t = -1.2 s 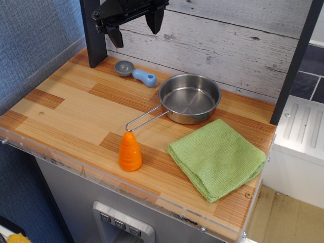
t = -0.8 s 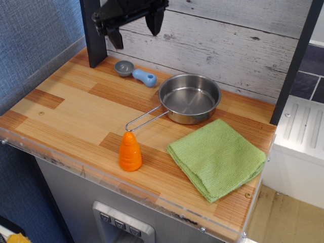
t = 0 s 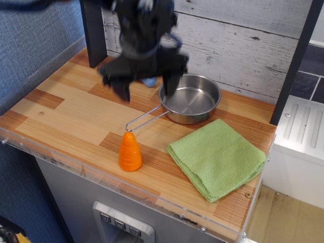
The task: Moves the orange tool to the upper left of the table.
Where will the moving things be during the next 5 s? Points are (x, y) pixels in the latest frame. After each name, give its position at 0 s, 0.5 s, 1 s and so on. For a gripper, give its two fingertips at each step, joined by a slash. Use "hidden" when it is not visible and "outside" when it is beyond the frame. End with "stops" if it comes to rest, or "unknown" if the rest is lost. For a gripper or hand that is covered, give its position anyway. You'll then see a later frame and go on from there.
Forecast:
orange toy carrot: (130, 152) (130, 152) (131, 150) (133, 145) (137, 128) (141, 89) (129, 56) (111, 60) (95, 64) (94, 68) (93, 72)
black robot gripper: (126, 101)/(169, 97) (117, 135)/(160, 135) (113, 154)/(153, 156) (118, 152)/(150, 154) (125, 136)/(152, 137) (128, 98)/(156, 96) (117, 66)/(142, 62) (100, 69)/(123, 65) (85, 72)/(107, 68) (82, 77)/(107, 71) (78, 82)/(108, 74)

